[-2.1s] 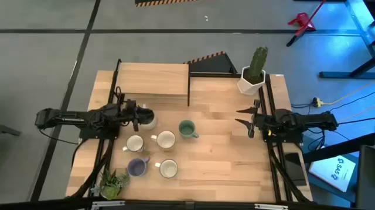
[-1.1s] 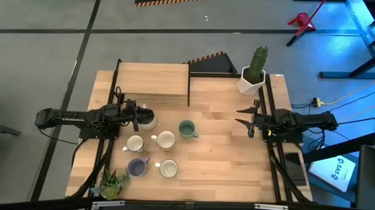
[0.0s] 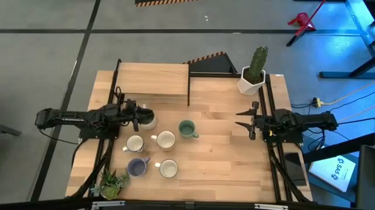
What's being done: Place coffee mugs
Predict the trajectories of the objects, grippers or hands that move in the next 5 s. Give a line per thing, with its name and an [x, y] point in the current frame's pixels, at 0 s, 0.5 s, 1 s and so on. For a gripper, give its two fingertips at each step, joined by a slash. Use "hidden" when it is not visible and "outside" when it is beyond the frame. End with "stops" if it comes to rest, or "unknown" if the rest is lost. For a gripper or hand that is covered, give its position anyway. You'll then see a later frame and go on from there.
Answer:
white mug with green interior: [147, 118] [147, 118] [147, 118] [147, 118] [147, 118] [147, 118] [147, 118] [148, 118] [151, 114] [155, 107] [160, 100]
robot's left gripper: [153, 112]/[154, 115] [153, 109]/[154, 112] [153, 110]/[154, 113] [144, 100]/[141, 103] [152, 102]/[151, 107] [143, 116]/[144, 123] [143, 118]/[143, 125] [148, 119]/[149, 126] [148, 121]/[149, 125] [153, 124]/[153, 125] [161, 109]/[162, 110]
robot's right gripper: [235, 122]/[236, 115] [236, 117]/[237, 110] stops

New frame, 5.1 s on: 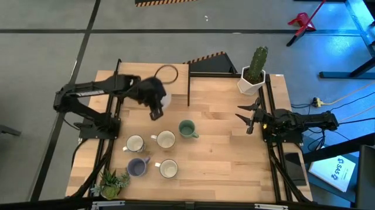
white mug with green interior: [161, 99] [167, 87] [174, 75] [177, 69] [178, 69] stops
robot's left gripper: [164, 103]/[164, 104] [173, 79]/[173, 79] [175, 78]/[175, 78] [175, 77]/[175, 78] [183, 70]/[183, 73] [183, 64]/[184, 68] [179, 81]/[179, 81] [177, 74]/[177, 74] [171, 91]/[171, 91] [147, 117]/[145, 122] [158, 123]/[158, 129]

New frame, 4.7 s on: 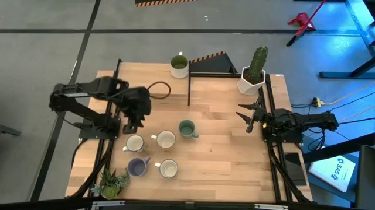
yellow mug with white handle: [166, 141] [166, 141] [166, 141] [162, 137] [149, 100] [136, 75] [131, 67] [131, 66] [131, 65] [130, 64] [129, 63]
robot's left gripper: [146, 120]/[145, 127] [162, 123]/[162, 129] [165, 130]/[165, 135] [164, 129]/[164, 130] [150, 93]/[150, 94] [131, 65]/[131, 66] [127, 62]/[127, 62] [127, 57]/[130, 60] [121, 46]/[126, 51] [142, 63]/[142, 64] [143, 74]/[143, 74]

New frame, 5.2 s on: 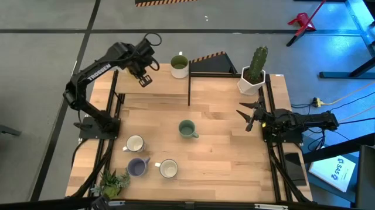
blue and white patterned mug: [135, 144] [135, 144] [135, 144] [135, 144] [135, 144] [135, 144] [137, 143] [146, 136] [153, 125] [152, 95] [151, 76]
robot's left gripper: [141, 74]/[141, 74] [135, 69]/[135, 69] [131, 66]/[131, 66] [145, 78]/[145, 78] [138, 116]/[139, 120] [135, 127]/[135, 134] [136, 132]/[136, 139] [139, 134]/[139, 135] [150, 116]/[150, 117] [147, 80]/[148, 80] [145, 68]/[146, 68]

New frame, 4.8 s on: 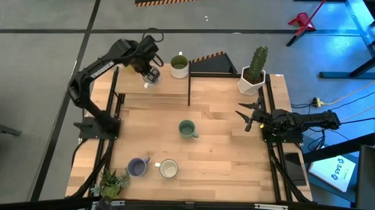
robot's left gripper: [147, 71]/[147, 71] [145, 67]/[146, 67] [146, 64]/[147, 64] [147, 62]/[148, 63] [149, 64]/[149, 64] [143, 70]/[144, 71] [142, 69]/[144, 70] [145, 64]/[149, 66] [151, 54]/[154, 57] [148, 82]/[148, 82] [145, 89]/[145, 89]
robot's right gripper: [236, 111]/[239, 104] [241, 102]/[244, 96] [240, 102]/[244, 96] [240, 103]/[244, 96] [240, 103]/[244, 97] stops

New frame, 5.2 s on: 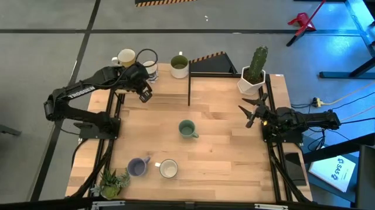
blue and white patterned mug: [150, 72] [150, 70] [151, 66] stops
purple mug: [138, 167] [138, 167] [138, 167] [138, 167] [138, 167] [138, 167] [138, 167] [138, 167] [138, 167] [138, 167] [143, 157]
robot's left gripper: [146, 86]/[146, 86] [146, 77]/[146, 77] [151, 74]/[151, 74] [148, 71]/[148, 71] [146, 69]/[146, 69] [157, 90]/[157, 90] [147, 138]/[147, 141] [138, 153]/[138, 159] [137, 152]/[138, 159] [136, 157]/[137, 160] [140, 150]/[141, 150]

